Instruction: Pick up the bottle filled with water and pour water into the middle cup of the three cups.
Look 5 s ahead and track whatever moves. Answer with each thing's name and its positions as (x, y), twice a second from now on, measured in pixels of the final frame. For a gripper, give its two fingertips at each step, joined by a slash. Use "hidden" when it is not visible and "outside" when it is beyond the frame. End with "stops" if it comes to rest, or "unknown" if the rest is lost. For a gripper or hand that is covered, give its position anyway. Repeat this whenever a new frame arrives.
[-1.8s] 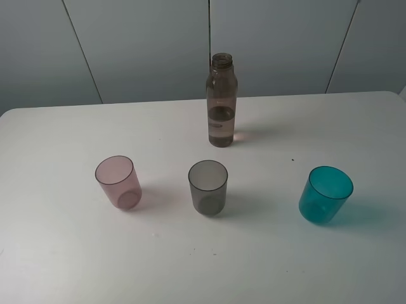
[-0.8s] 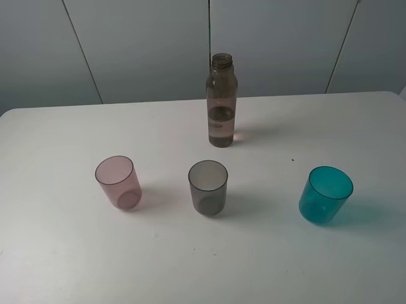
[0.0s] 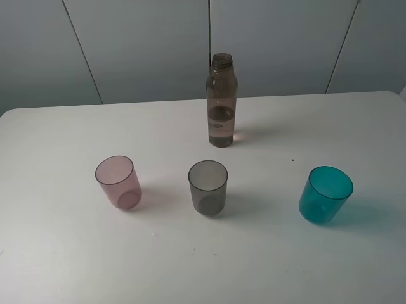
black robot gripper: outside outside outside (231, 108)/(237, 97) (224, 111)/(232, 101) (214, 115)/(227, 105) (206, 116)/(224, 105) (198, 116)/(222, 105) (194, 113)/(220, 102) (194, 113)/(221, 102) (193, 110)/(221, 100)

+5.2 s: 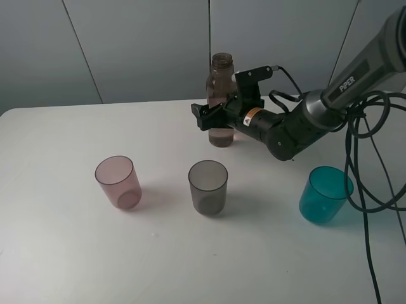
brown translucent bottle: (221, 101) (221, 101) (219, 99) (217, 86) (238, 79) (245, 88) (245, 95) (249, 109) (252, 110) (248, 111) (246, 114)
black robot gripper: (192, 108)/(221, 98) (193, 104)/(221, 96) (199, 103)/(220, 96) (196, 95)/(220, 87) (216, 91)/(240, 80) (227, 103)/(245, 78) (233, 113)/(240, 73) (240, 125)/(239, 86) (244, 124)/(241, 85) (245, 125)/(236, 88) (246, 125)/(232, 91)

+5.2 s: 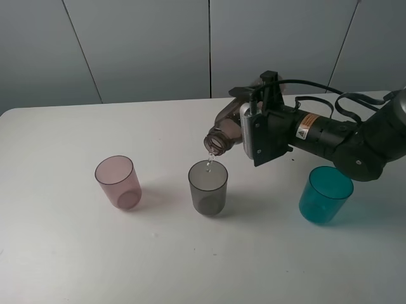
brown translucent bottle: (246, 115) (245, 113) (245, 111) (245, 108) (247, 97) (247, 90) (243, 90) (239, 93) (245, 85) (252, 76) (249, 82)
black robot gripper: (246, 125)/(230, 92) (247, 122)/(229, 92) (247, 120)/(228, 91) (248, 116)/(228, 88) (250, 105)/(228, 77) (250, 97)/(226, 71) (247, 98)/(222, 72) (237, 107)/(223, 69) (228, 101)/(240, 71) (227, 87)/(253, 79) (225, 90)/(250, 82)

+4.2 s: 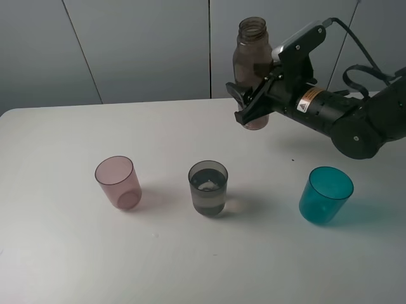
brown translucent bottle: (253, 73) (250, 79) (247, 84) (245, 89) stops
black robot gripper: (227, 86)/(254, 77) (226, 88)/(251, 80) (225, 91)/(248, 84) (223, 93)/(246, 86) (221, 95)/(247, 86) (230, 97)/(249, 89) (271, 70)/(279, 63) (363, 51)/(364, 42) outside outside outside

